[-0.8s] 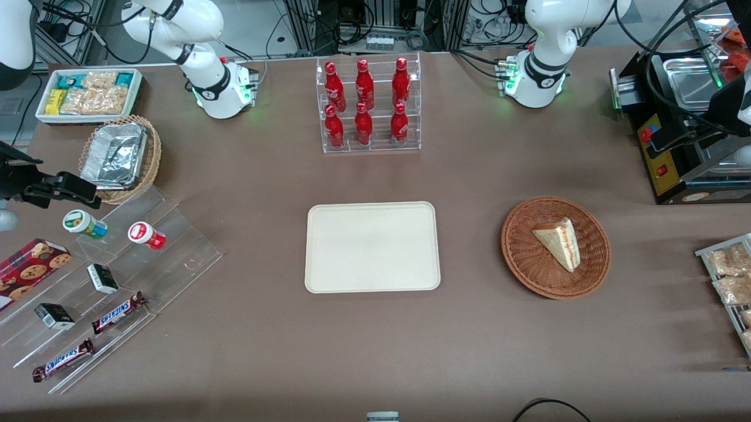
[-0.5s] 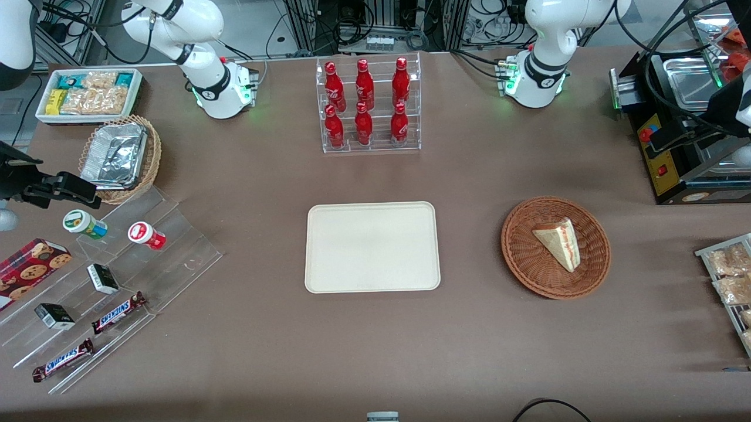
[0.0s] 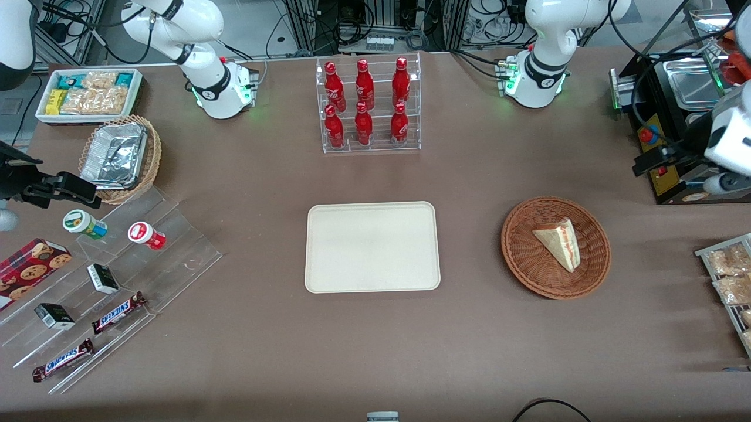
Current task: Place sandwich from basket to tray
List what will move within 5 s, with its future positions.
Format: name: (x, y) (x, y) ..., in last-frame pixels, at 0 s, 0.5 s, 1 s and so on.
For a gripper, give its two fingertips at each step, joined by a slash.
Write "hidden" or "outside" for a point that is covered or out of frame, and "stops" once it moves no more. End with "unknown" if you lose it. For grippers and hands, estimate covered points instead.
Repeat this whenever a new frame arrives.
wrapped triangular sandwich: (560, 243) (560, 243) (560, 243) (560, 243) (560, 243) (560, 243) (549, 241) (499, 241) (449, 242) (414, 245) (399, 246)
gripper: (637, 172)/(679, 162) (609, 200)/(643, 182) (586, 217)/(616, 200) (562, 233)/(589, 216) (552, 244)/(577, 227) (552, 239)/(563, 232) (554, 231)/(561, 227) (503, 221)/(509, 220) (440, 222)/(446, 222) (405, 234)/(411, 234) (400, 236)/(405, 236)

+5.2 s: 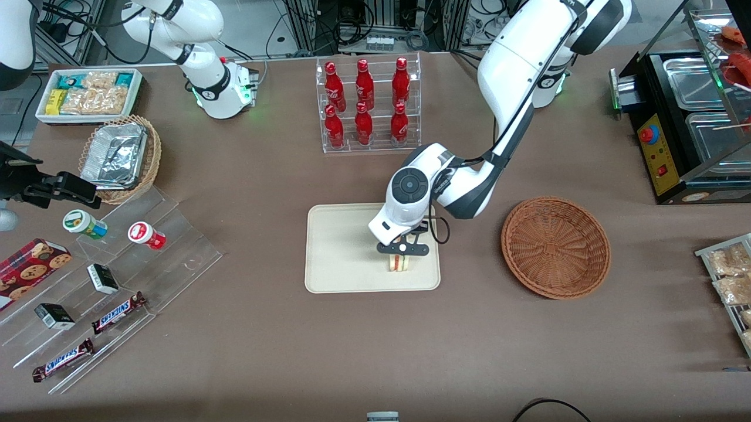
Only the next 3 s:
gripper: (398, 235)/(404, 235) (390, 234)/(407, 235) (376, 239)/(409, 241) (397, 246)/(432, 244) (467, 254)/(506, 246) (558, 231)/(601, 225) (596, 204)/(640, 198)

